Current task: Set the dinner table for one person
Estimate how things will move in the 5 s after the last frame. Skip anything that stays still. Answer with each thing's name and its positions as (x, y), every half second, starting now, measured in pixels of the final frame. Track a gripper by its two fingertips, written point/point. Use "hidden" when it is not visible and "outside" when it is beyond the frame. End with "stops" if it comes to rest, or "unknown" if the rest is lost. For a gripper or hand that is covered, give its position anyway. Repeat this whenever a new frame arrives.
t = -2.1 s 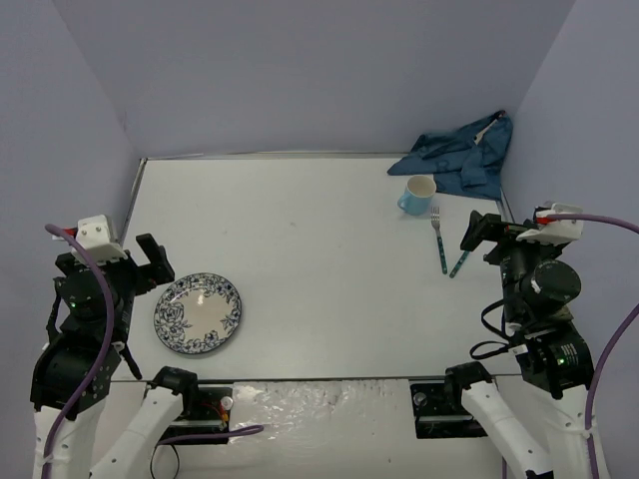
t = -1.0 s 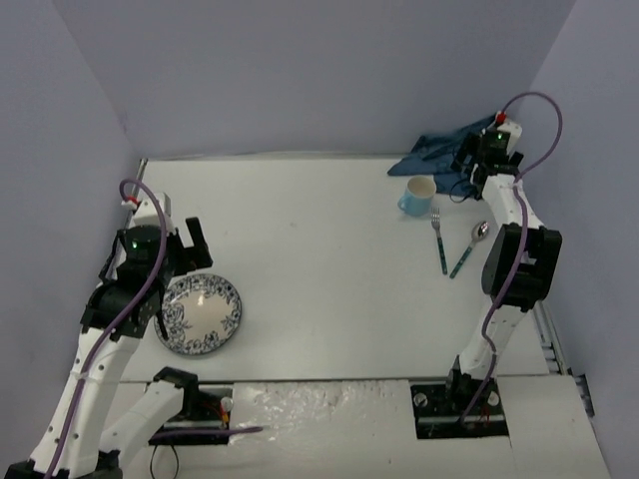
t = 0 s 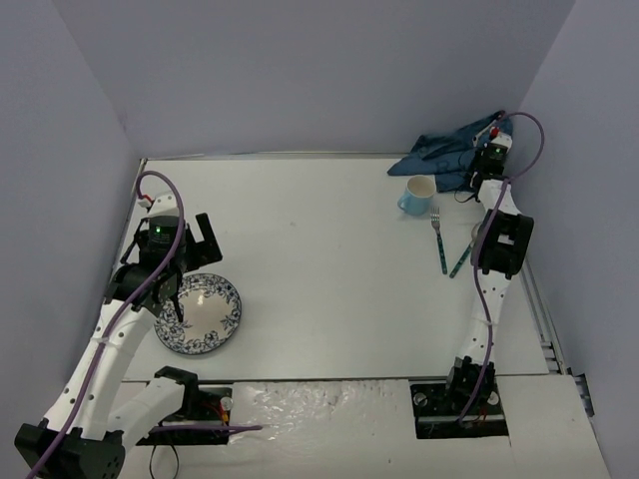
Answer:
blue patterned cloth placemat: (455, 158) (441, 148) (402, 165) (360, 210) (329, 244) (330, 249) (330, 249) (330, 249) (331, 252) (328, 257) (310, 253)
robot's left gripper: (177, 254)/(215, 244) (177, 251)/(215, 240) (175, 251)/(213, 239) (171, 254)/(209, 243) (208, 244)/(244, 237) (263, 218)/(292, 210) (282, 231)/(302, 225) (290, 233)/(304, 228) (298, 233)/(298, 233) (279, 223)/(279, 223) (270, 182)/(273, 183)
robot's right gripper: (470, 171)/(474, 173) (451, 145)/(451, 145) (341, 60)/(341, 60) (321, 188)/(321, 188) (357, 289)/(368, 288) (350, 262)/(377, 258) (334, 265)/(349, 258) (327, 277)/(343, 267) (334, 273)/(334, 273) (383, 252)/(383, 252) (377, 304)/(393, 305)

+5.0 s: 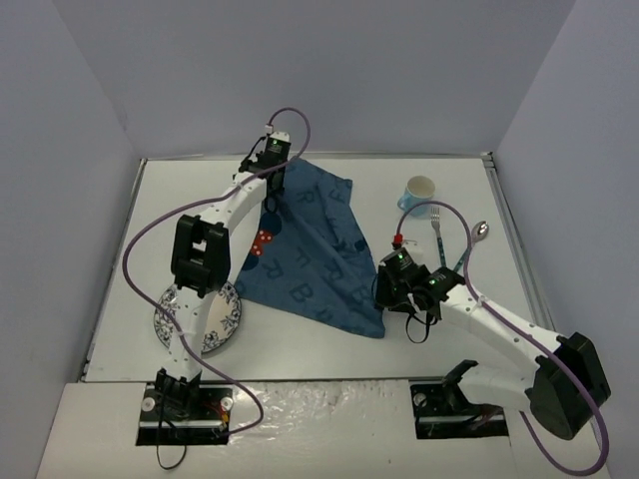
blue patterned cloth placemat: (310, 253) (310, 253) (310, 252) (304, 252) (298, 251) (305, 251) (308, 251) (308, 251) (311, 248) (308, 234) (282, 222)
robot's left gripper: (271, 182)/(273, 183) (240, 201)/(272, 200) (262, 255)/(291, 251) (266, 249)/(292, 244) (241, 212)/(264, 204) (232, 206)/(259, 198) (218, 236)/(249, 226) (217, 250)/(246, 240) (237, 234)/(242, 232) (232, 206)/(232, 206) (209, 192)/(209, 192)
robot's right gripper: (379, 304)/(393, 305) (351, 230)/(375, 228) (340, 220)/(360, 216) (353, 221)/(353, 221) (368, 258)/(368, 258) (351, 270)/(372, 268) (345, 237)/(368, 232) (339, 244)/(363, 238) (340, 241)/(364, 235) (342, 240)/(366, 235) (335, 237)/(359, 232)

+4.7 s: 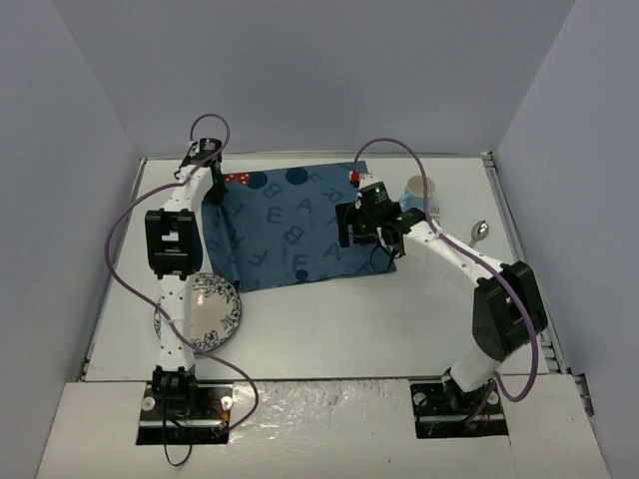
blue patterned cloth placemat: (293, 226) (274, 219) (265, 216) stops
robot's left gripper: (219, 199)/(219, 199) (207, 182)/(207, 182) (173, 178)/(203, 181) (164, 213)/(193, 207) (169, 223)/(192, 216) (162, 220)/(186, 212) (134, 187)/(168, 173) (125, 215)/(163, 197) (120, 264)/(161, 246) (123, 277)/(164, 260) (124, 280)/(165, 263)
robot's right gripper: (341, 239)/(365, 234) (332, 237)/(356, 233) (328, 232)/(351, 229) (331, 238)/(352, 235) (332, 247)/(352, 246) (328, 247)/(348, 246) (303, 217)/(335, 212) (264, 257)/(291, 253) (228, 299)/(251, 295) (211, 302)/(230, 300) (224, 303)/(224, 303)

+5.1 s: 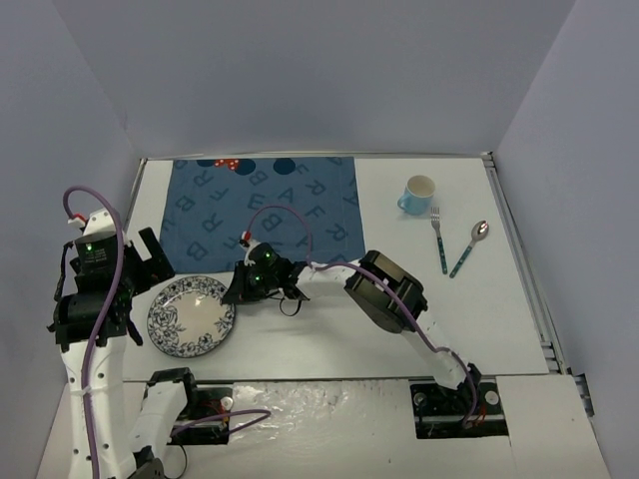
floral rimmed plate: (191, 316) (228, 306) (240, 249) (252, 203) (261, 203) stops
robot's left gripper: (124, 280)/(165, 263) (130, 279)/(170, 261) (140, 281)/(178, 264) (151, 284)/(187, 267) (170, 290)/(203, 275) (176, 287)/(209, 273) (176, 285)/(210, 272) (175, 276)/(212, 266) stops
robot's right gripper: (224, 304)/(224, 304) (257, 288)/(257, 288) (278, 249)/(278, 249) (285, 194)/(285, 194) (290, 205)/(290, 205) (287, 204)/(287, 204) (289, 196)/(307, 203) (381, 171)/(409, 180) (388, 200)/(409, 208) (398, 194)/(411, 200) (402, 196)/(404, 197)

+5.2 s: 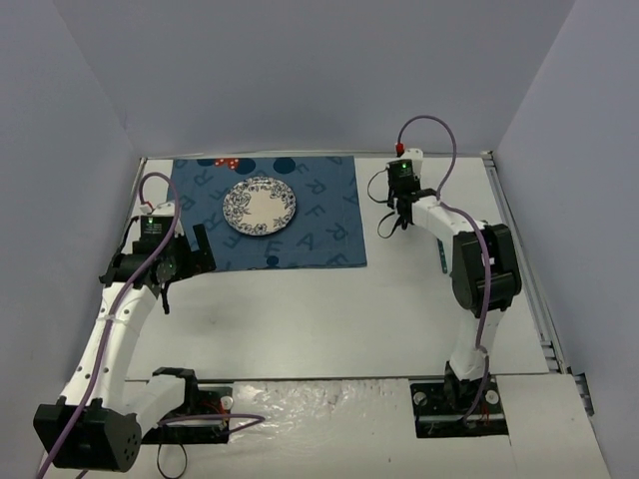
light blue mug: hidden (376, 173) (345, 161) (340, 150) (334, 150) (329, 162) stops
robot's left gripper: (177, 273)/(213, 263) (175, 269)/(212, 259) (174, 274)/(210, 264) (173, 276)/(209, 265) (174, 281)/(209, 269) (173, 283)/(208, 270) (173, 279)/(209, 266) (185, 283)/(221, 274) (190, 282)/(226, 275) stops
robot's right gripper: (400, 198)/(402, 198) (374, 161)/(376, 161) (351, 157)/(353, 157) (345, 148)/(347, 147) (332, 153)/(334, 153) (335, 170)/(341, 166) (363, 161)/(386, 156) (430, 229)/(453, 237) (440, 239)/(460, 248) (457, 243)/(472, 253) (466, 251)/(467, 252)

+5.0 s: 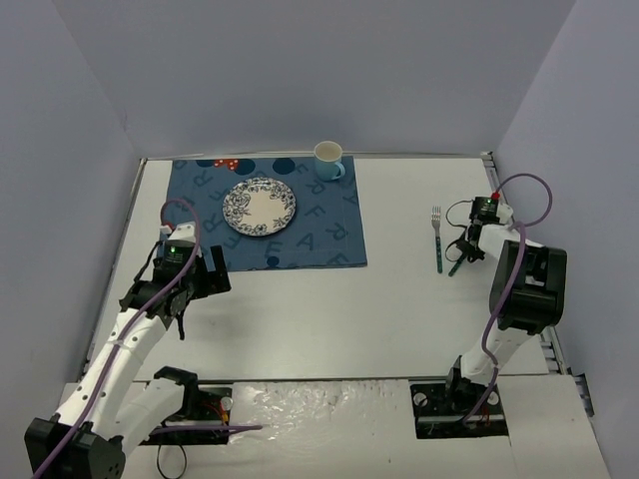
green-handled spoon: (469, 247) (422, 199) (333, 221) (326, 212) (326, 219) stops
robot's left gripper: (191, 285)/(227, 278) (192, 285)/(227, 279) (191, 285)/(227, 278) (190, 285)/(226, 278) (190, 285)/(226, 278) (190, 286)/(226, 279) (194, 285)/(230, 279) (197, 286)/(233, 280) (198, 286)/(233, 282) (198, 284)/(234, 280) (204, 272)/(240, 269)
robot's right gripper: (467, 251)/(468, 252) (420, 195)/(421, 195) (334, 227)/(335, 227) (323, 217)/(324, 217) (325, 222)/(326, 222) (343, 212)/(361, 213) (440, 203)/(456, 207) (434, 215)/(447, 216) (427, 209)/(436, 208) (428, 213)/(429, 213) (420, 213)/(420, 213)

